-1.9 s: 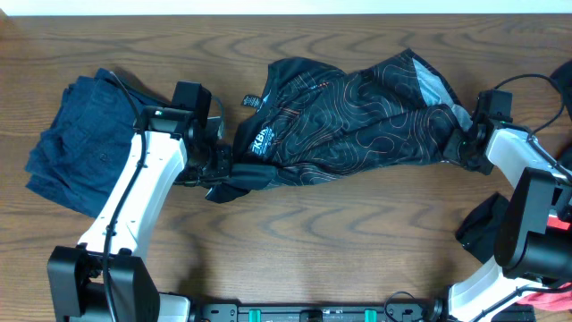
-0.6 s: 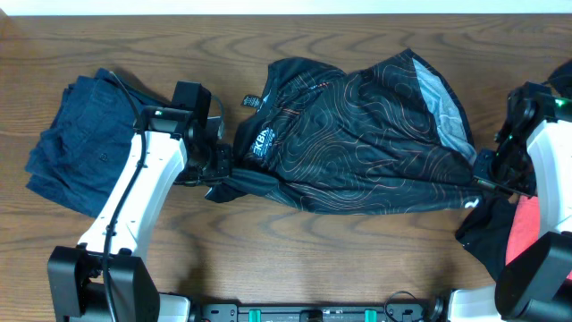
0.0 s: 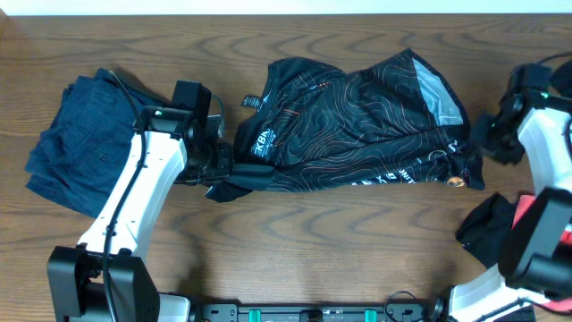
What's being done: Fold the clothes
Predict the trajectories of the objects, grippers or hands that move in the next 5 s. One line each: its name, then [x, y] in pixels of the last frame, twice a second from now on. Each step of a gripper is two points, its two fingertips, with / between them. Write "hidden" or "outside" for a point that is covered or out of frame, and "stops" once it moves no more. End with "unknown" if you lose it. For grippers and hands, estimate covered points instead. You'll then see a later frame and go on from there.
black patterned cycling jersey: [351, 133] [351, 133] [351, 133] [351, 133] [351, 133] [355, 128] [350, 146] [346, 177] [345, 197] [326, 141] [345, 137]
robot's left gripper: [221, 176]/[222, 176] [221, 176]/[222, 176] [221, 176]/[222, 176] [221, 175]/[222, 175] [221, 175]/[222, 175] [216, 163]/[217, 163] [180, 130]/[181, 130] [129, 148]/[130, 148] [107, 126]/[108, 126] [142, 28]/[143, 28] [178, 25]/[179, 25]
robot's right gripper: [476, 149]/[490, 156] [476, 142]/[492, 152] [463, 139]/[476, 153] [458, 131]/[468, 143] [466, 143]/[466, 143] [490, 140]/[490, 140] [542, 136]/[542, 136] outside outside outside outside

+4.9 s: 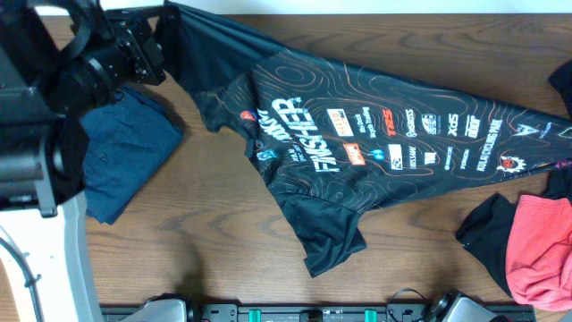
black patterned cycling jersey: [344, 134] [349, 146] [353, 112] [364, 83] [375, 54] [372, 96] [369, 139] [368, 148] stops
robot's left gripper: [173, 18]/[174, 18] [185, 44]/[186, 44] outside outside [213, 51]/[214, 51] [244, 185]/[245, 185] [239, 190]/[240, 190] stops
robot's right gripper: outside outside outside outside outside [531, 193]/[544, 205] [501, 136]/[513, 145] [434, 96]/[454, 103] [435, 97]/[453, 105] [436, 104]/[446, 109] [440, 109]/[442, 110]

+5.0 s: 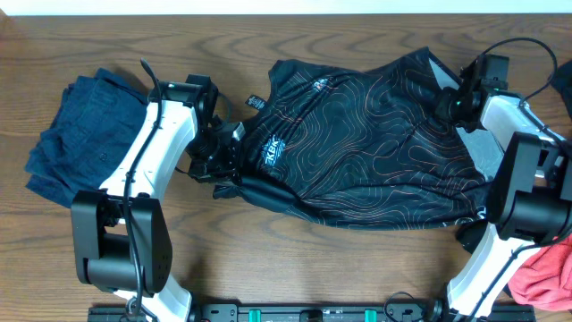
black patterned cycling jersey: [368, 148] [368, 148] [368, 148] [368, 148] [368, 148] [368, 148] [368, 148] [368, 148] [367, 144] [362, 125] [339, 113]
robot's left gripper: [239, 185]/[240, 185] [239, 185]/[240, 185] [239, 185]/[240, 185] [239, 186]/[239, 186] [239, 186]/[239, 186] [239, 186]/[239, 186] [239, 186]/[239, 186] [239, 186]/[239, 186] [239, 186]/[239, 186] [234, 171]/[235, 171] [157, 42]/[158, 42]
robot's right gripper: [440, 109]/[442, 110] [472, 137]/[485, 144] [469, 170]/[482, 177] [464, 176]/[479, 185] [464, 180]/[480, 190] [469, 180]/[480, 186] [471, 180]/[478, 184] [471, 181]/[476, 185] [475, 176]/[475, 176] [501, 133]/[501, 133] outside

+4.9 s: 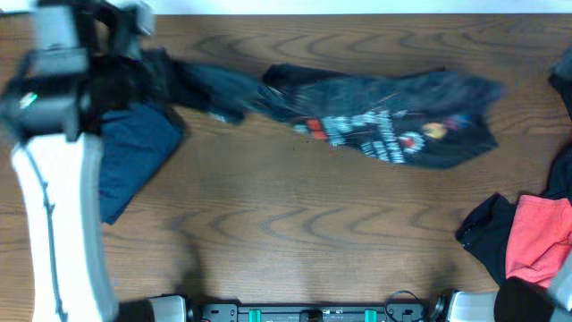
black patterned cycling jersey: [357, 109] [267, 129] [248, 134] [247, 135] [246, 137] [246, 137] [246, 137] [249, 134] [271, 121] [308, 112] [331, 139]
robot's left gripper: [171, 66]/[172, 66] [152, 66]/[153, 66] [142, 99]/[143, 99] [137, 102]/[138, 102] [137, 103]/[138, 102] [137, 103]/[138, 102] [137, 103]/[138, 103] [137, 102]/[138, 102] [145, 89]/[146, 89] [97, 85]/[99, 85] [135, 39]/[137, 39]
robot's right gripper: outside outside [399, 90]/[407, 91] [284, 146]/[299, 145] [280, 150]/[294, 149] [283, 147]/[297, 147] [285, 152]/[285, 152] [315, 130]/[315, 130] [425, 61]/[425, 61] outside [564, 7]/[564, 7]

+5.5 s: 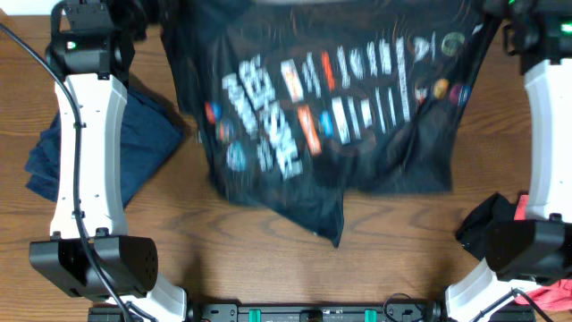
black patterned cycling jersey: [322, 103] [290, 18] [250, 52] [241, 72] [241, 88] [241, 100] [245, 102] [248, 101] [282, 100] [311, 95] [330, 87]
robot's left gripper: outside outside [182, 78]/[183, 77] [187, 137]/[188, 137] [211, 201]/[213, 201] [219, 223]/[220, 223] [226, 229]/[227, 229] [227, 217]/[228, 217] [190, 152]/[191, 152] [136, 97]/[138, 97] [173, 61]/[174, 61]
robot's right gripper: outside outside [529, 50]/[529, 50] [359, 71]/[382, 71] [312, 83]/[334, 82] [312, 80]/[333, 79] [317, 83]/[327, 82] [327, 85]/[327, 85] [420, 57]/[420, 57] [558, 41]/[558, 41] [524, 28]/[524, 28]

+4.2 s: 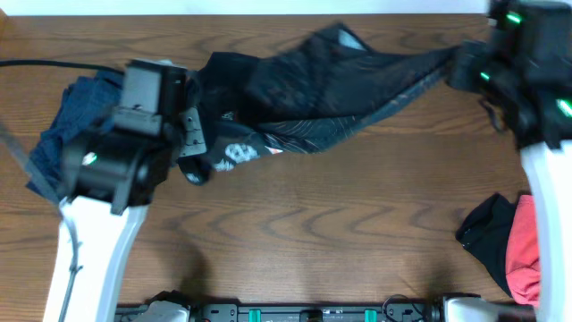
black patterned cycling jersey: [299, 100] [318, 92] [337, 84] [352, 51] [361, 42] [371, 96] [375, 100] [375, 100] [375, 102] [373, 118] [369, 132]
robot's left gripper: [174, 125]/[175, 125] [123, 91]/[125, 91] [205, 31]/[206, 31] outside [175, 55]/[176, 55] [200, 152]/[201, 152] [258, 157]/[276, 160] [267, 165]/[290, 166] [289, 172]/[291, 172] [252, 201]/[252, 201] [232, 213]/[233, 213]
robot's right gripper: [466, 54]/[466, 54] outside [496, 15]/[496, 15] outside outside [524, 161]/[524, 161] [513, 172]/[513, 172] [512, 170]/[512, 170] [512, 169]/[512, 169] [510, 184]/[510, 184] [511, 200]/[511, 200]

